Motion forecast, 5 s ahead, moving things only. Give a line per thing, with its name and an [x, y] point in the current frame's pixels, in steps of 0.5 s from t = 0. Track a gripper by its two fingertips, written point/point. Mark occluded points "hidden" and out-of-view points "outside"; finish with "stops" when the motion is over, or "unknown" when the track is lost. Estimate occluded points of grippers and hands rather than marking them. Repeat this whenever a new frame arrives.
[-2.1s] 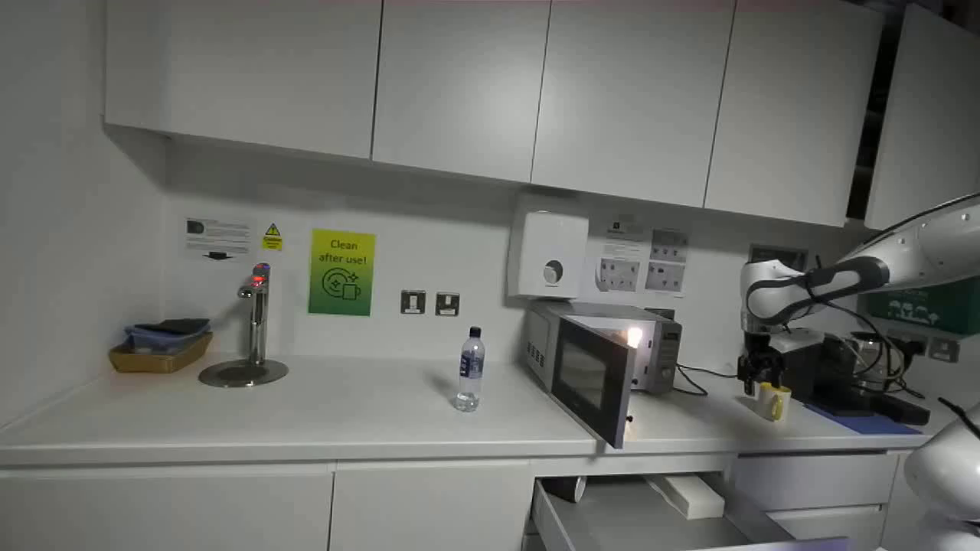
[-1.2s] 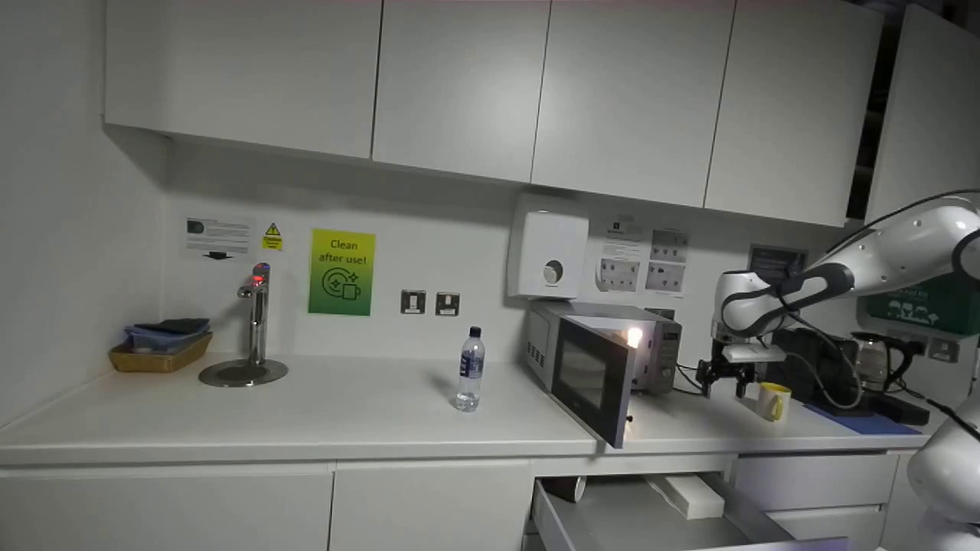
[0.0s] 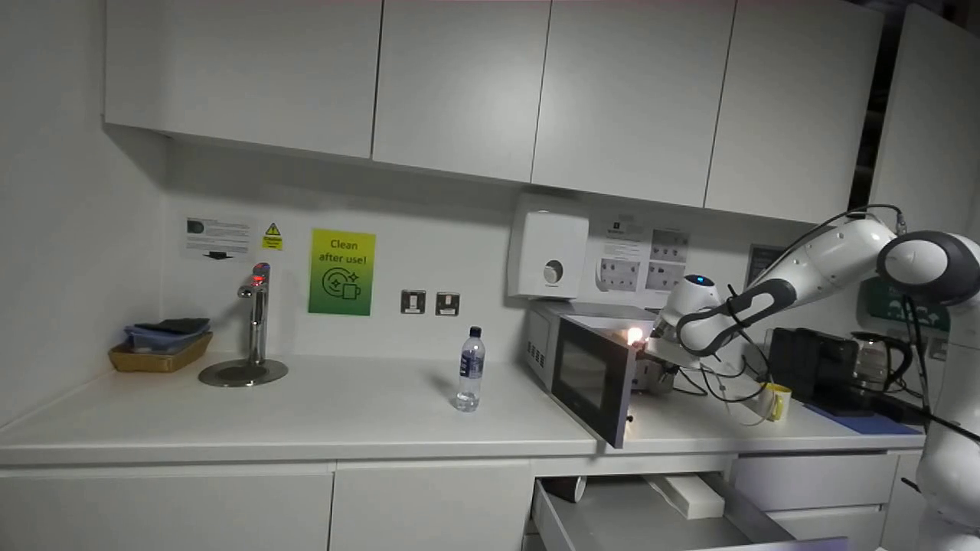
gripper: [658, 379]/[629, 369] [654, 379]/[625, 369] [654, 380]/[626, 367] [645, 382]/[621, 365] [635, 377]/[614, 357] [633, 377]/[611, 357] [638, 375]/[619, 355] [629, 376]/[611, 354] [612, 372]/[597, 349] [598, 367]/[584, 344] [593, 368]/[580, 344]

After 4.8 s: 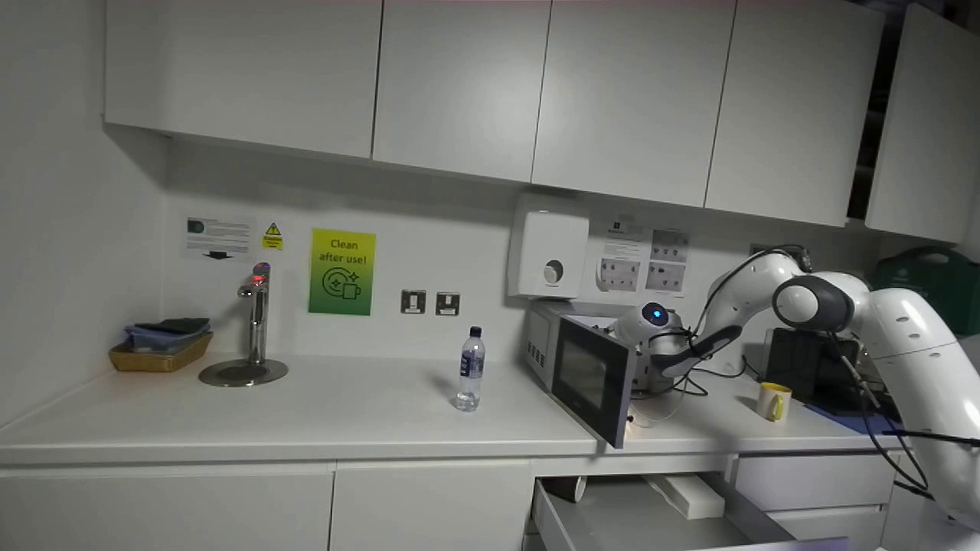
gripper: [595, 367]/[581, 344] [592, 368]/[580, 345] [593, 368]/[582, 345] [596, 368]/[586, 344] [600, 370]/[591, 345] [606, 373]/[597, 348] [610, 376]/[601, 350] [612, 379]/[603, 353] [611, 376]/[602, 351] [609, 371]/[600, 347] [603, 365]/[598, 352]

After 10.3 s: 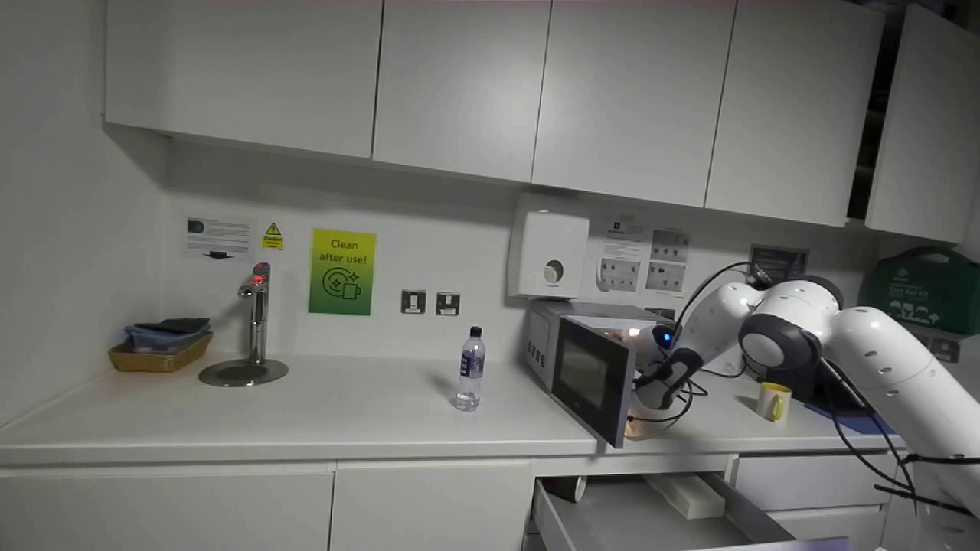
gripper: [602, 371]/[599, 354] [601, 371]/[599, 355] [595, 369]/[594, 365] [593, 366]/[592, 365] [589, 356]/[589, 355] [594, 367]/[594, 366] [604, 371]/[604, 370] [612, 370]/[612, 369] [616, 369]/[616, 368] [623, 367]/[622, 366] [629, 367]/[628, 366]

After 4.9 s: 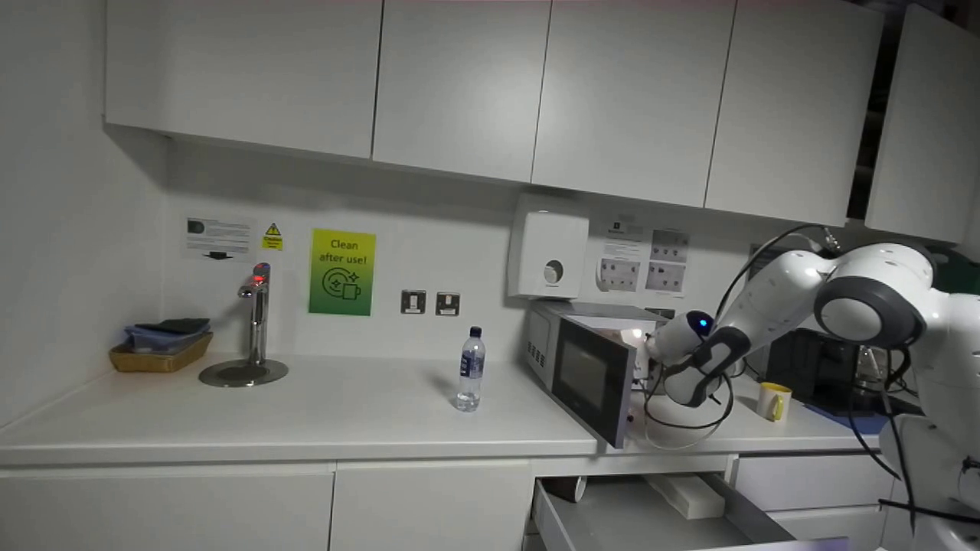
small white bowl: hidden hidden hidden hidden hidden [642, 380] [650, 380] [661, 380] [675, 379] hidden hidden
gripper: [627, 367]/[627, 366] [632, 367]/[632, 366] [638, 367]/[637, 365] [642, 369]/[642, 368] [649, 375]/[648, 374] [660, 383]/[660, 381] [673, 384]/[673, 383] [688, 383]/[688, 382] [707, 382]/[707, 381] [723, 382]/[722, 381] [729, 376]/[729, 375]

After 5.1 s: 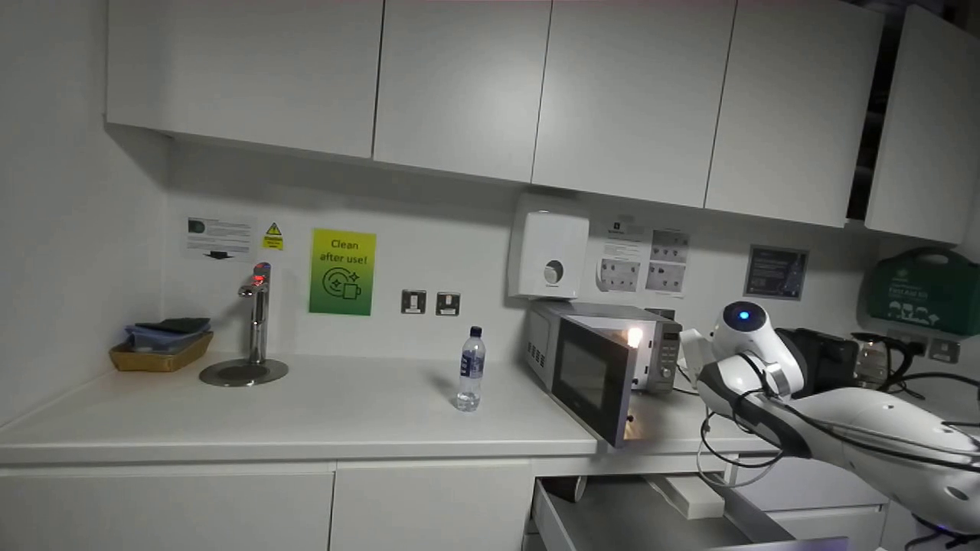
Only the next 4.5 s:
gripper: [727, 374]/[727, 373] [727, 376]/[726, 374] [735, 380]/[735, 379] [739, 376]/[739, 375] [737, 385]/[737, 384] [739, 393]/[739, 392] [743, 401]/[743, 400] [746, 406]/[746, 405] stops

